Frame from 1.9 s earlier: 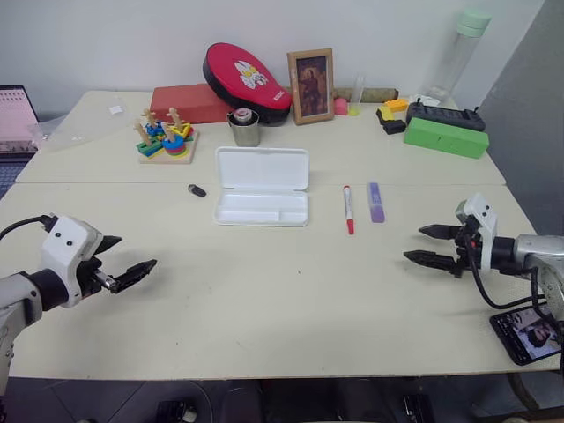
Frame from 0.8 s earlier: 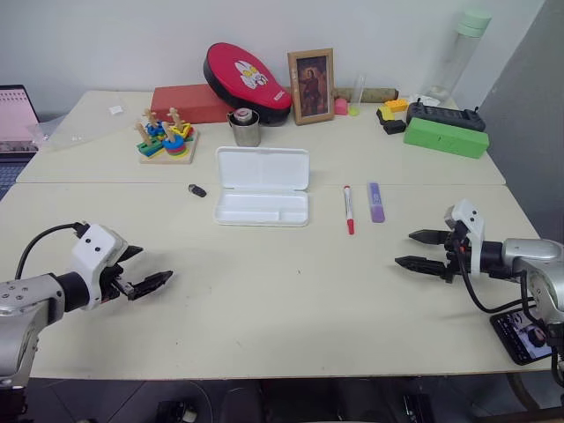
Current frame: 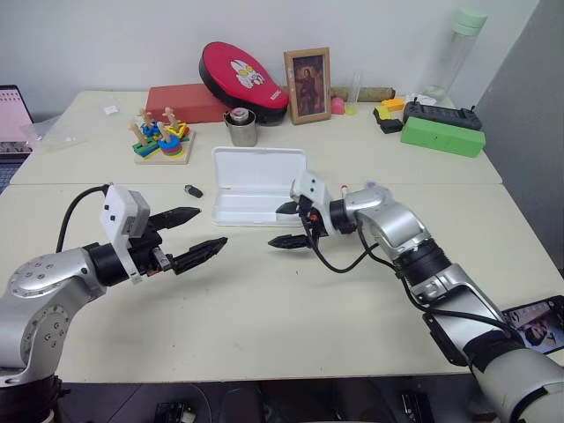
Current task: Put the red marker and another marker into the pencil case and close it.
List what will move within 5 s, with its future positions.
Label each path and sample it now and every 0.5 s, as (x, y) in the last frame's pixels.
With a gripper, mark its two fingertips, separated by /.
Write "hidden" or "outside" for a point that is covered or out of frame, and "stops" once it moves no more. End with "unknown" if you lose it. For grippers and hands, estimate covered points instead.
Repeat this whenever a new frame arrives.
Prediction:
white plastic pencil case: (261, 187) (261, 187) (264, 190) (261, 217) (257, 234) (260, 234) (262, 234) stops
red and white marker: (345, 210) (345, 210) (345, 210) (343, 209) (342, 209) (345, 209) (346, 210) (344, 196) (328, 164) (248, 237) (260, 241)
left gripper: (201, 210)/(227, 239) (205, 208)/(235, 235) (203, 207)/(233, 233) (202, 217)/(231, 244) (221, 220)/(247, 249) (257, 215)/(282, 245) (282, 208)/(304, 240) (278, 208)/(301, 238) (239, 224)/(265, 253) (187, 250)/(219, 275) (195, 238)/(228, 263)
right gripper: (276, 211)/(268, 243) (277, 218)/(270, 241) (279, 223)/(275, 235) (280, 252)/(278, 259) (293, 260)/(287, 270) (327, 231)/(312, 245) (347, 213)/(328, 228) (350, 205)/(341, 210) (341, 173)/(335, 179) (262, 229)/(261, 243) (257, 214)/(256, 248)

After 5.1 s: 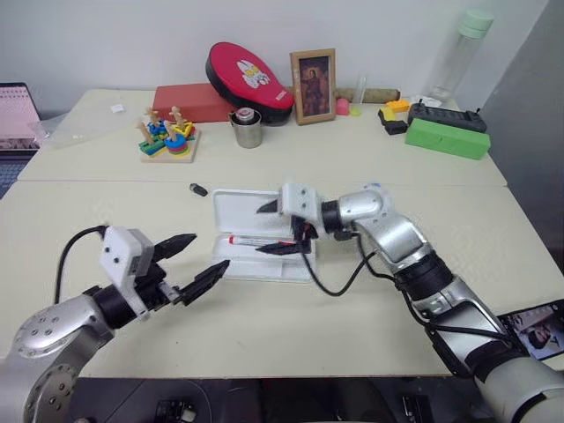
purple highlighter: (376, 203) hidden hidden (377, 195) (326, 222) (275, 249) (248, 268) stops
small black USB drive: (199, 189) (201, 188) (201, 189) (200, 189) (199, 190) (197, 190) (196, 190) (200, 189) (196, 189) (190, 173) (183, 156)
black smartphone: (538, 333) (538, 333) (538, 333) (538, 333) (537, 332) (536, 331) (535, 330) (538, 333) (538, 333) (546, 331) (555, 328)
left gripper: (196, 235)/(230, 261) (239, 209)/(270, 236) (271, 187)/(301, 216) (293, 167)/(323, 196) (238, 197)/(273, 223) (184, 227)/(222, 251) (152, 237)/(192, 259) (111, 182)/(157, 188) (178, 191)/(207, 194) (175, 172)/(199, 177) (172, 153)/(191, 159)
right gripper: (256, 211)/(255, 249) (295, 186)/(288, 220) (340, 198)/(331, 217) (382, 202)/(369, 207) (332, 223)/(323, 233) (282, 245)/(277, 259) (252, 253)/(249, 278) (216, 137)/(201, 190) (255, 116)/(230, 156) (266, 118)/(242, 158) (278, 120)/(254, 160)

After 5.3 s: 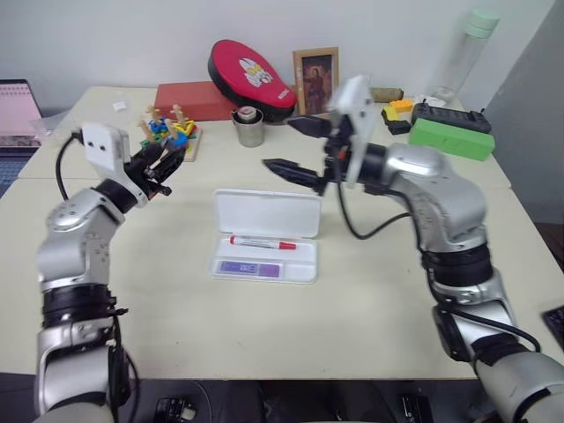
white plastic pencil case: (266, 236) (266, 236) (266, 236) (265, 236) (264, 236) (263, 236) (261, 237) (259, 237) (256, 250) (254, 259) (252, 256)
small black USB drive: (179, 146) (234, 191) (277, 242) (294, 264) (294, 268) (293, 271) (291, 271) (289, 271) (289, 271) hidden (285, 268)
left gripper: (170, 141)/(186, 149) (233, 184)/(243, 199) (283, 236)/(280, 252) (303, 259)/(296, 276) (305, 256)/(293, 284) (289, 239)/(284, 274) (245, 211)/(260, 242) (207, 191)/(239, 218) (203, 197)/(236, 224) (209, 223)/(237, 256) (208, 220)/(235, 253)
right gripper: (285, 122)/(262, 161) (327, 157)/(308, 198) (347, 186)/(328, 227) (358, 199)/(339, 239) (361, 199)/(341, 239) (350, 192)/(333, 225) (320, 177)/(312, 194) (295, 175)/(293, 180) (277, 208)/(275, 213) (276, 280)/(274, 285) (282, 287)/(280, 292)

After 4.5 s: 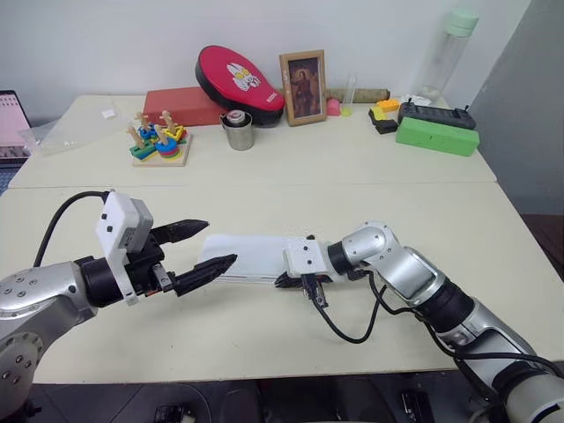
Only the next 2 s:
left gripper: (209, 223)/(237, 256) (208, 220)/(235, 253) (209, 219)/(236, 252) (211, 222)/(236, 257) (175, 218)/(206, 241)
right gripper: (276, 280)/(274, 285) (282, 287)/(280, 292) (273, 251)/(271, 255) (274, 252)/(273, 256) (305, 226)/(301, 239)

